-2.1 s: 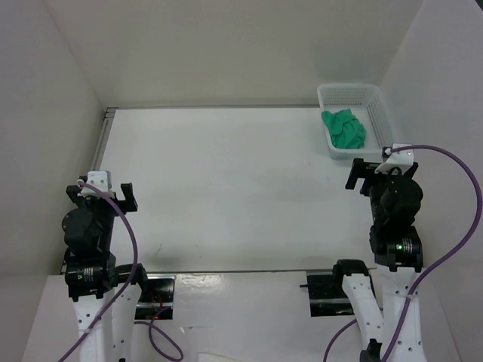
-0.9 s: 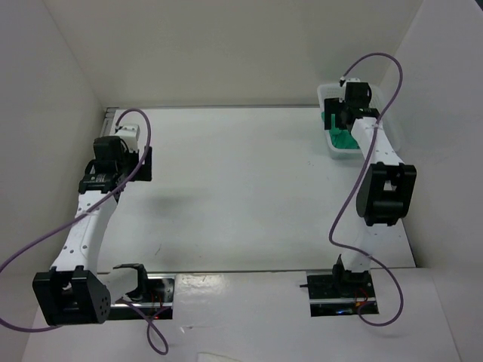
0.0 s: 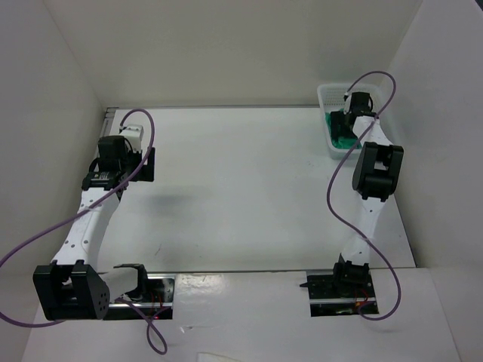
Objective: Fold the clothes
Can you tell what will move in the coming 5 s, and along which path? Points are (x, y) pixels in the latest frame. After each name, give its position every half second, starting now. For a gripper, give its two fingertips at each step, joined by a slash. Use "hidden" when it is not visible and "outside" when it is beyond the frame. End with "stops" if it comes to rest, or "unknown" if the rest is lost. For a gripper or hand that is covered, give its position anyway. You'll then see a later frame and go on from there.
green shirt: (345, 130) (345, 130) (320, 126) (294, 122) (264, 139) (256, 178) (250, 208) stops
white plastic basket: (358, 121) (358, 121) (349, 123) (340, 126) (336, 129) stops
robot's left gripper: (125, 167)/(151, 169) (125, 167)/(151, 169) (124, 166)/(150, 168) (124, 166)/(150, 168) (123, 165)/(150, 167) (124, 165)/(150, 167) (121, 165)/(148, 168) (122, 165)/(149, 168) (123, 165)/(150, 168) (129, 166)/(155, 171) (159, 179)/(179, 189)
robot's right gripper: (335, 138)/(357, 137) (344, 135)/(347, 135) (343, 117)/(346, 117) (304, 121)/(308, 120) (271, 134)/(289, 117) (297, 142)/(323, 127) (302, 118)/(320, 99) (327, 67)/(357, 54) (358, 85)/(391, 71) (382, 102)/(418, 91) (309, 159)/(331, 138)

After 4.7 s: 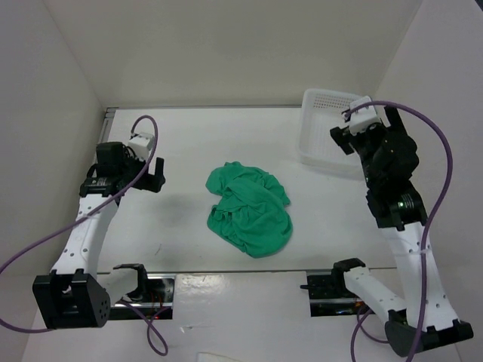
white plastic basket: (336, 129) (336, 129) (341, 128) (347, 127) (352, 125) (355, 124) (357, 124) stops
robot's left gripper: (142, 172)/(165, 179) (155, 176)/(176, 187) (149, 171)/(172, 182) (148, 171)/(171, 182) (148, 171)/(171, 182) (148, 171)/(171, 182) (148, 171)/(171, 182) (151, 173)/(173, 184) (149, 171)/(172, 182) (175, 184)/(193, 195) (192, 188)/(204, 196)
robot's right gripper: (349, 124)/(384, 110) (288, 183)/(303, 166) (277, 163)/(293, 148) (276, 163)/(291, 150) (296, 157)/(314, 146) (300, 146)/(320, 136) (299, 136)/(320, 128) (279, 152)/(294, 142) (263, 174)/(274, 157) (264, 203)/(270, 189) (273, 207)/(273, 207)

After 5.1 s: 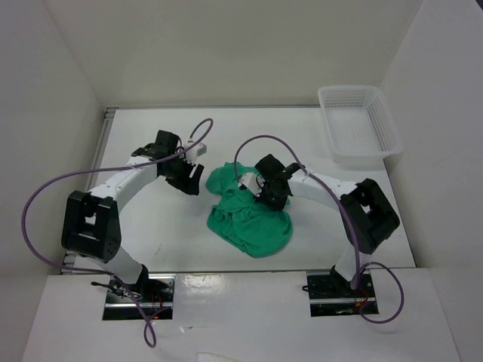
green shirt: (250, 208) (242, 194) (260, 176) (262, 180) (264, 182) (265, 181) (265, 181) (265, 181) (251, 175) (237, 176) (228, 181)
robot's left gripper: (186, 185)/(199, 193) (162, 171)/(179, 180) (165, 177)/(181, 186) (173, 181)/(188, 191) (140, 172)/(164, 178) (132, 171)/(158, 176) (132, 171)/(158, 175) (132, 171)/(158, 175) (132, 171)/(158, 175) (136, 170)/(161, 176) (140, 171)/(164, 177)
robot's right gripper: (273, 209)/(273, 209) (244, 149)/(244, 149) (297, 115)/(297, 115) (265, 160)/(279, 148) (250, 214)/(253, 197) (246, 223)/(247, 208) (234, 221)/(235, 206) (234, 223)/(234, 213) (224, 202)/(224, 202) (236, 84)/(237, 84) (253, 147)/(269, 131)

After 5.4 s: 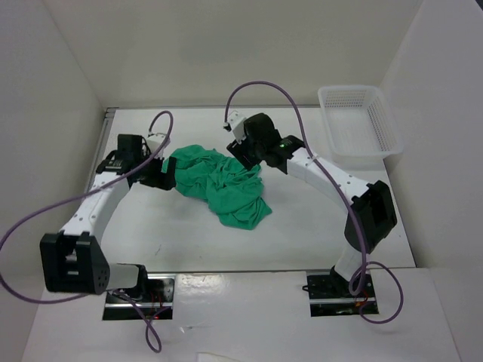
green shirt: (220, 186) (220, 186) (220, 186) (220, 186) (220, 186) (220, 186) (220, 186) (220, 186) (220, 185) (223, 171) (224, 166)
robot's left gripper: (154, 177)/(175, 183) (189, 170)/(195, 170) (195, 174)/(202, 174) (188, 170)/(202, 171) (199, 167)/(199, 167) (196, 169)/(196, 169) (195, 169)/(195, 169) (195, 168)/(195, 168) (193, 163)/(193, 163) (174, 134)/(174, 134) (151, 120)/(151, 120)
robot's right gripper: (242, 160)/(254, 147) (237, 168)/(249, 157) (236, 169)/(247, 158) (235, 170)/(246, 159) (236, 170)/(247, 159) (230, 171)/(240, 162) (223, 170)/(231, 162) (225, 177)/(229, 173) (228, 163)/(229, 162) (260, 117)/(261, 116) (272, 114)/(274, 113)

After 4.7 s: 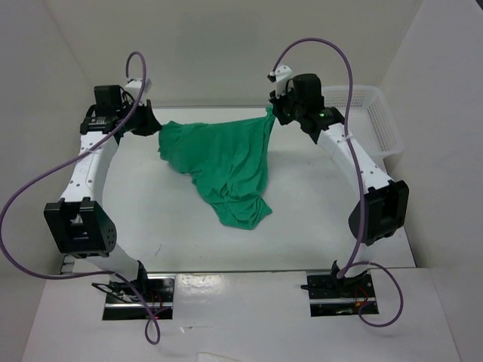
green shirt: (224, 164) (223, 168) (223, 185) (223, 186) (223, 186) (223, 186) (223, 186) (223, 186) (223, 186) (222, 184) (218, 175)
robot's left gripper: (161, 126)/(161, 126) (148, 131)/(148, 131) (159, 178)/(169, 181) (191, 172)/(203, 179) (196, 178)/(209, 185) (193, 181)/(205, 186) (199, 190)/(208, 193) (200, 189)/(208, 191) (204, 186)/(209, 187) (206, 184)/(206, 184) (165, 135)/(165, 135)
robot's right gripper: (273, 111)/(274, 110) (272, 122)/(274, 121) (265, 157)/(266, 156) (267, 162)/(268, 160) (267, 164)/(269, 163) (267, 164)/(269, 162) (267, 166)/(269, 164) (267, 165)/(269, 163) (268, 166)/(269, 165) (267, 166)/(269, 165) (273, 157)/(274, 156)

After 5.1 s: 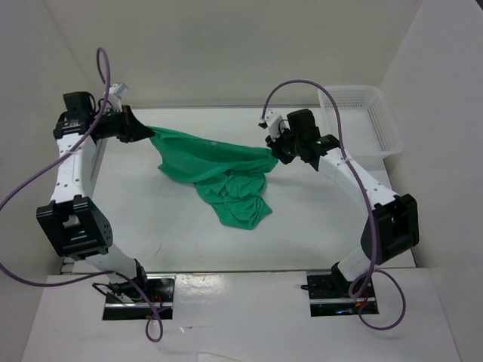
green shirt: (217, 173) (217, 180) (216, 184) stops
robot's left gripper: (155, 133)/(155, 133) (153, 155)/(153, 155) (151, 164)/(151, 164) (149, 172)/(149, 172) stops
robot's right gripper: (274, 155)/(276, 153) (281, 162)/(289, 155) (254, 157)/(260, 148) (241, 167)/(244, 160) (233, 166)/(234, 160) (232, 168)/(233, 163) (231, 168)/(232, 163) (230, 168)/(231, 163) (230, 170)/(231, 166) (227, 167)/(227, 164) (223, 166)/(223, 163)

